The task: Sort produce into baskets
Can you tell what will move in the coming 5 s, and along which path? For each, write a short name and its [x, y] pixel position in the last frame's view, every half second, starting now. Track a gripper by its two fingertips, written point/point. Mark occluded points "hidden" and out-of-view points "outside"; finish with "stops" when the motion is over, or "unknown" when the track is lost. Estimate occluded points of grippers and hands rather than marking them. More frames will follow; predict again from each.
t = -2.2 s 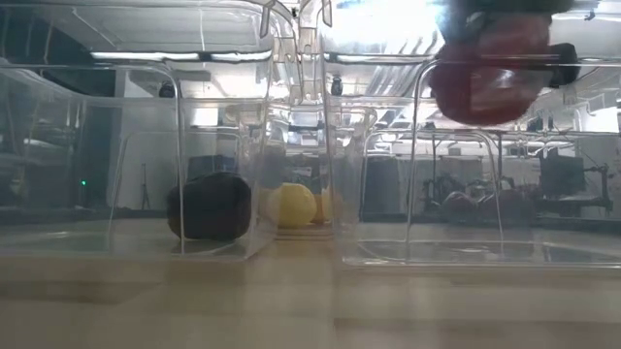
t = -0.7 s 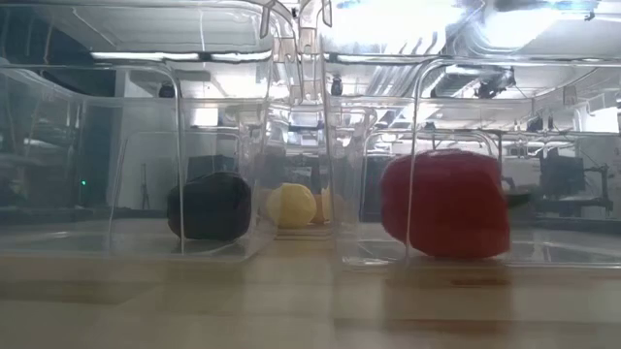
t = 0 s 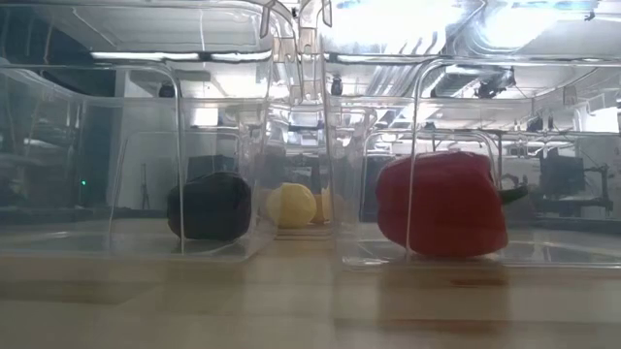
red bell pepper: [442, 205] [442, 205] [441, 205] [440, 205] [440, 205] [437, 204] [426, 203] [415, 202] [406, 202] stops
yellow bell pepper: hidden hidden hidden hidden hidden [573, 45] [557, 101] [541, 158] [527, 203] stops
robot's left gripper: [210, 3]/outside [211, 9]/outside [212, 9]/outside [212, 9]/outside [211, 9]/outside [211, 9]/outside [211, 8]/outside [204, 21]/outside [182, 147]/[209, 148] [195, 192]/[222, 193] [193, 203]/[216, 206]
robot's right gripper: outside outside outside outside outside outside outside [482, 22]/[505, 46] [445, 45]/[471, 66] [441, 70]/[471, 91] [435, 67]/[466, 91]

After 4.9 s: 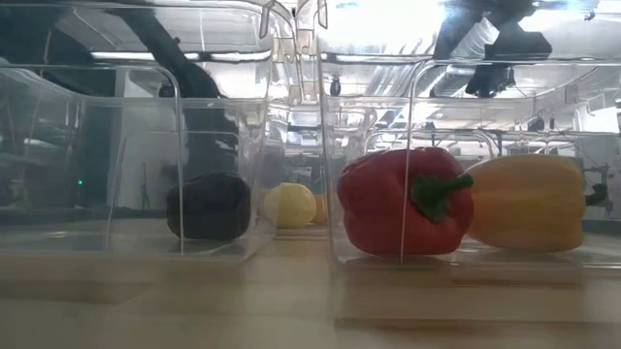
red bell pepper: hidden hidden [343, 15] [367, 17] [392, 53] [400, 188] hidden hidden hidden hidden hidden
robot's left gripper: [190, 207]/[216, 211] [213, 115]/[229, 110] [302, 36]/[315, 5] [373, 43]/outside [369, 37]/outside outside outside outside outside outside outside
robot's right gripper: [435, 68]/[467, 92] [434, 62]/[464, 86] [406, 25]/[436, 49] outside outside outside outside outside/[415, 2] stops

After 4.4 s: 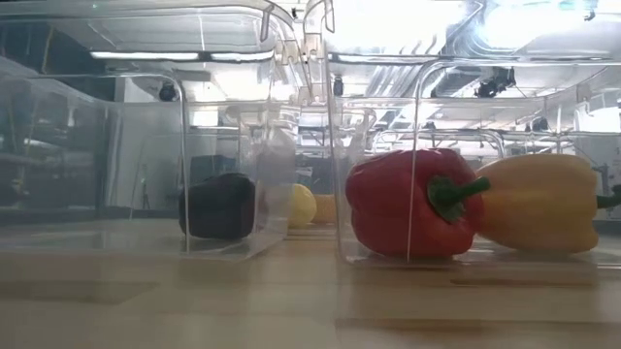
robot's left gripper: outside outside outside outside [288, 77]/[309, 58] [298, 88]/[317, 68] [296, 76]/[320, 44] outside outside stops
robot's right gripper: outside/[415, 2] outside/[415, 2] outside/[417, 5] outside outside outside outside outside outside outside outside

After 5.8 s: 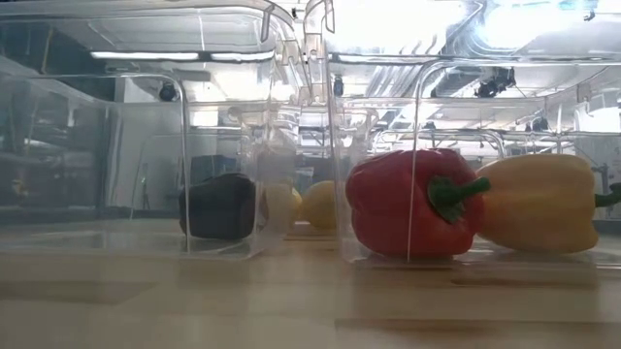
yellow lemon: [325, 205] [325, 205] [325, 205] [325, 205] [325, 205] [325, 205] [325, 205] [325, 205] [321, 204] [312, 202] [309, 202]
yellow lemon: hidden hidden hidden [324, 94] [322, 105] [334, 63] [324, 69] [323, 90] [317, 163] [318, 194] [318, 207]
robot's right gripper: outside outside outside [315, 85]/[335, 88] [319, 97]/[341, 101] [326, 35]/[340, 65] [320, 52]/[334, 78] [321, 55]/[336, 80] [325, 41]/[346, 77] [400, 58]/[430, 82] [442, 92]/[480, 109]

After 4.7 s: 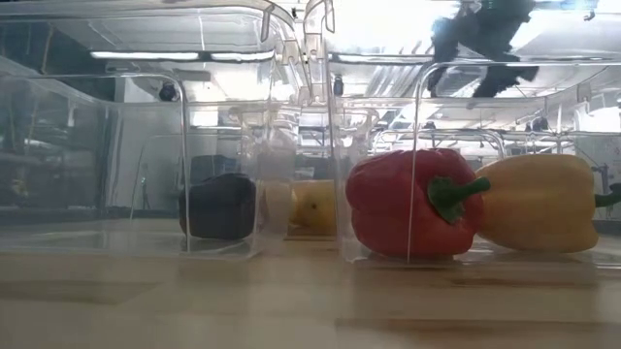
dark red onion: [218, 207] [218, 207] [218, 207] [218, 207] [218, 207] [218, 207] [218, 207] [218, 207] [218, 207] [172, 204] [95, 200]
dark red onion: hidden hidden hidden hidden hidden hidden [436, 97] [351, 65] [265, 34] [217, 69] [193, 150]
robot's left gripper: outside outside outside [204, 16]/outside [200, 23]/outside outside [171, 0]/outside [172, 13]/outside outside [191, 7]/outside [200, 14]/outside
robot's right gripper: [429, 87]/[465, 105] [447, 107]/[491, 119] [477, 170]/[524, 162] [489, 189]/[535, 192] [490, 204]/[533, 215] [487, 194]/[522, 202] [407, 63]/[424, 89] [283, 8]/[295, 60] [209, 8]/[239, 61] outside/[227, 42] outside/[270, 39]

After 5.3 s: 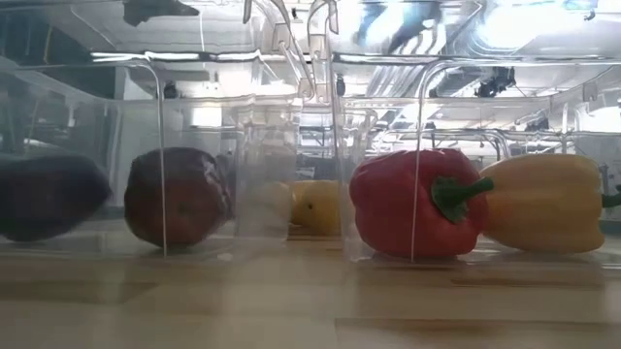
dark red onion: [49, 198] [74, 201] stops
dark red onion: [179, 198] [191, 198] [200, 198] [201, 198] [202, 198] [202, 198] [202, 198] [202, 198] [215, 199] [231, 200] [244, 201]
robot's left gripper: [200, 13]/outside [201, 12]/outside [202, 3]/outside [202, 11]/outside [200, 31]/outside [184, 52]/[201, 17] [177, 59]/[190, 32] [192, 37]/outside outside outside outside
robot's right gripper: [353, 41]/[381, 54] [446, 131]/[479, 122] [442, 144]/[484, 147] [446, 195]/[484, 192] [439, 216]/[473, 212] [429, 170]/[452, 171] outside/[341, 39] outside outside/[234, 10] outside/[240, 23] outside

